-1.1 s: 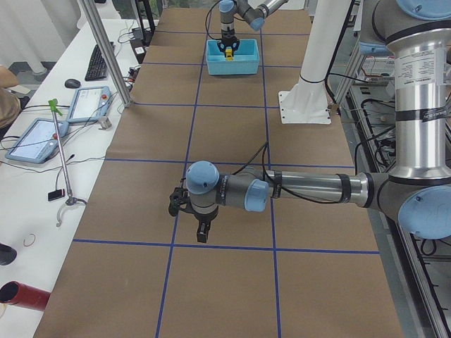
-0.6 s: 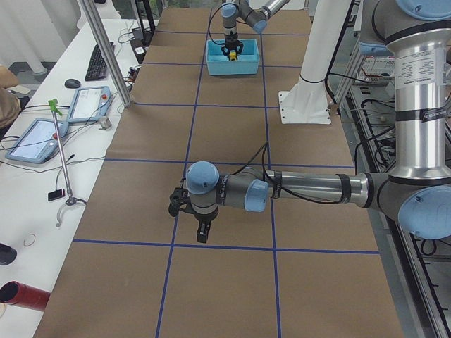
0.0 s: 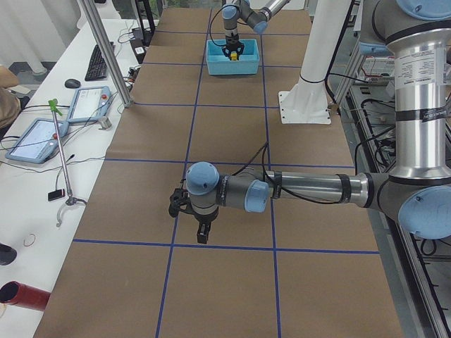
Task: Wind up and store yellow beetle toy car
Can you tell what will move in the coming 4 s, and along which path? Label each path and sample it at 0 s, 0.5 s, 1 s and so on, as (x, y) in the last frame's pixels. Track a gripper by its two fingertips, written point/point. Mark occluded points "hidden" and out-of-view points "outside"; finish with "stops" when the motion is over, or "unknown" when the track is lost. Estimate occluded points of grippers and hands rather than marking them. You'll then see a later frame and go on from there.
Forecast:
robot's right gripper: (238, 63)/(232, 64) (241, 61)/(228, 63) (238, 49)/(224, 49) (228, 26)/(216, 21) (221, 8)/(215, 1) (224, 8)/(224, 3) (226, 9)/(226, 4) stops

